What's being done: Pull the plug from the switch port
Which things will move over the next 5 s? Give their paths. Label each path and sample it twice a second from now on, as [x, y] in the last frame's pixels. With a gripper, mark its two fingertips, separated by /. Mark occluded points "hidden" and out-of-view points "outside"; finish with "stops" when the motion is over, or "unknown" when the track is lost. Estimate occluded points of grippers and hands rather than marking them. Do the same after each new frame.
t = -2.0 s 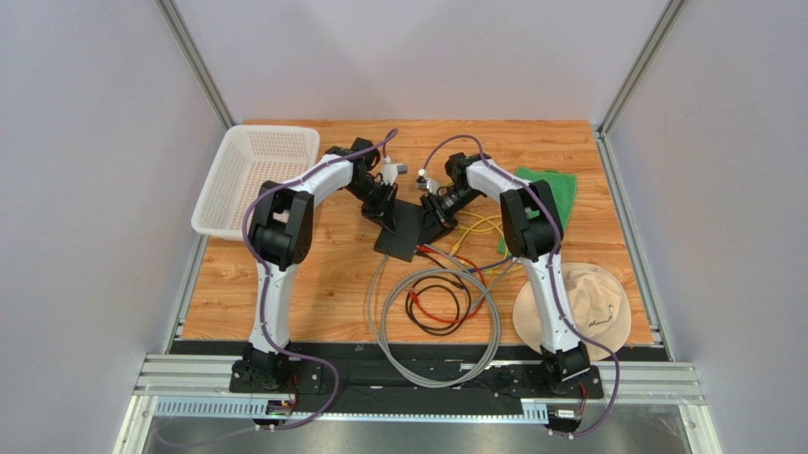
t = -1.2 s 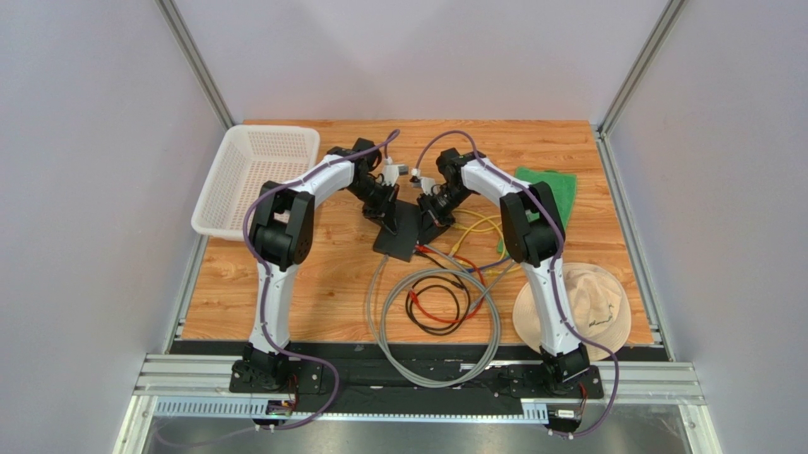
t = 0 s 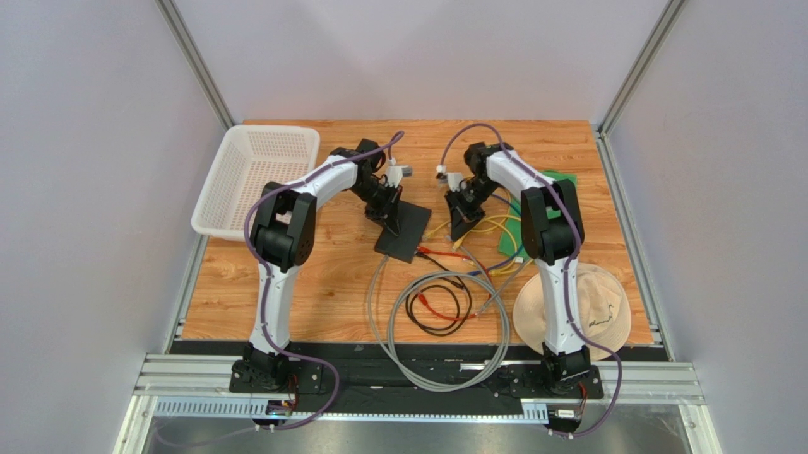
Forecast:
grey coiled cable: [443, 323] [438, 322] [438, 322] [438, 322] [438, 322] [438, 322] [456, 287] [487, 250] [494, 245] [493, 246] [486, 237]
yellow cable: [482, 243] [489, 230] stops
robot's left gripper: [398, 234]/[398, 234] [390, 203]/[398, 206] [354, 201]/[365, 202] [357, 204]/[368, 205] [362, 207]/[372, 207] [361, 205]/[372, 205] [360, 202]/[370, 202] [360, 199]/[370, 199] [356, 205]/[367, 206] stops
robot's right gripper: [454, 239]/[454, 239] [482, 188]/[492, 185] [442, 238]/[451, 233] [443, 256]/[447, 246] [470, 282]/[470, 269] [464, 280]/[464, 276] [466, 236]/[466, 236] [492, 195]/[492, 195] [494, 185]/[493, 165] [448, 222]/[448, 222] [453, 204]/[453, 204]

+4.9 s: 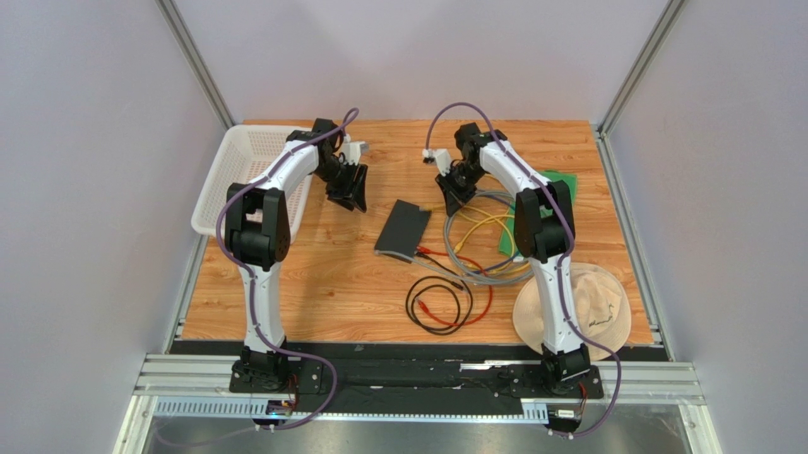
yellow cable: [489, 230] [489, 215] [492, 208] stops
robot's left gripper: [353, 209]/[364, 210] [353, 209]/[364, 210] [356, 209]/[367, 210] [358, 217]/[369, 217] [367, 221]/[378, 222] [380, 221]/[380, 221] [385, 229]/[385, 229] stops
robot's right gripper: [451, 215]/[451, 215] [480, 164]/[488, 160] [417, 233]/[419, 231] [429, 235]/[430, 233] [422, 226]/[426, 222] [424, 231]/[430, 228] [422, 237]/[427, 235] [415, 244]/[420, 243] [416, 245]/[419, 244] [416, 246]/[417, 246] [429, 248]/[430, 247]

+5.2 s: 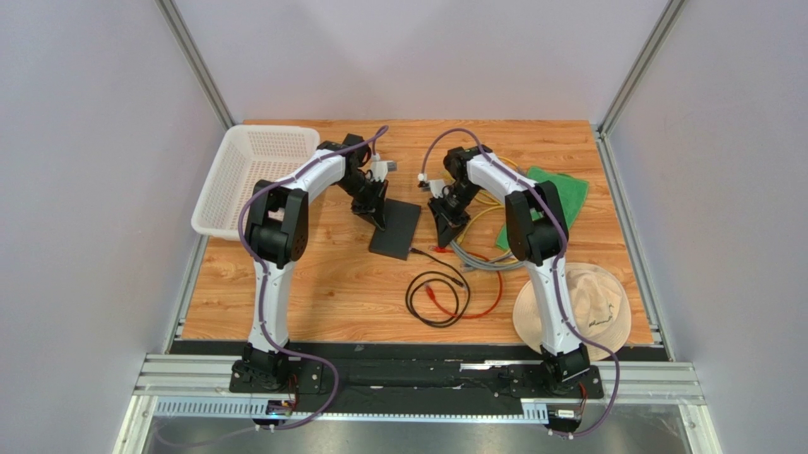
grey coiled cable: [494, 226] [539, 204] [545, 199] stops
yellow cable: [495, 207] [532, 196] [539, 184] stops
blue cable: [504, 223] [536, 206] [544, 201] stops
red cable: [466, 284] [503, 256] stops
green cloth: [544, 212] [564, 206] stops
robot's left gripper: [385, 228]/[385, 228] [384, 228]/[384, 228] [385, 228]/[385, 228] [386, 230]/[386, 230] [389, 232]/[389, 232] [390, 235]/[390, 235] [391, 235]/[391, 235] [391, 234]/[391, 234] [386, 211]/[391, 210] [366, 205]/[375, 206] [369, 226]/[376, 226]
robot's right gripper: [443, 246]/[444, 246] [480, 205]/[486, 203] [428, 235]/[435, 234] [414, 251]/[419, 251] [413, 250]/[418, 252] [413, 251]/[417, 253] [415, 253]/[415, 253] [429, 261]/[429, 261] [424, 242]/[436, 238] [414, 243]/[425, 242] [403, 257]/[412, 257]

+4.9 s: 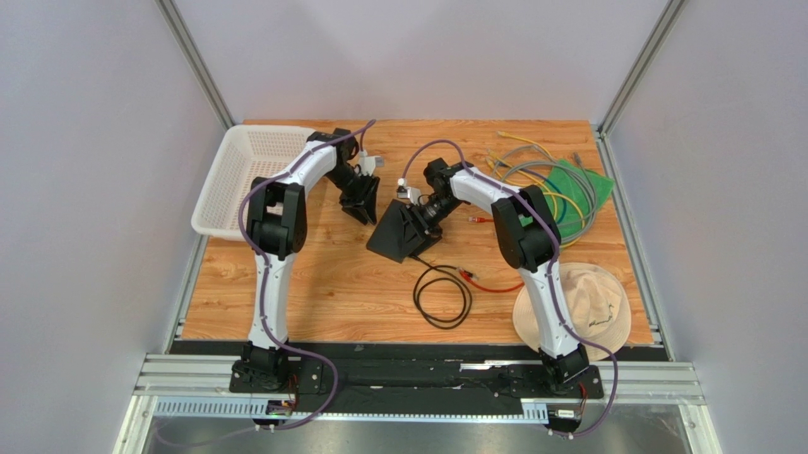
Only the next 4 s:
red cable: [504, 256] [504, 256] [504, 256] [504, 256] [501, 251] [496, 241] stops
black cable: [442, 294] [442, 294] [442, 296] [442, 299] [452, 274] [471, 218] [475, 207] stops
robot's left gripper: [368, 223]/[376, 223] [370, 231]/[375, 231] [382, 223]/[382, 223] [391, 245]/[391, 245] [392, 237]/[392, 237] [371, 196]/[371, 196] [327, 182]/[351, 196] [305, 114]/[337, 129] [319, 138]/[348, 150]
robot's right gripper: [404, 255]/[413, 255] [406, 258]/[412, 258] [409, 259]/[412, 259] [414, 262]/[415, 262] [446, 249]/[447, 249] [508, 155]/[509, 155] [495, 157]/[520, 151] [496, 130]/[530, 124] [473, 124]/[509, 116]

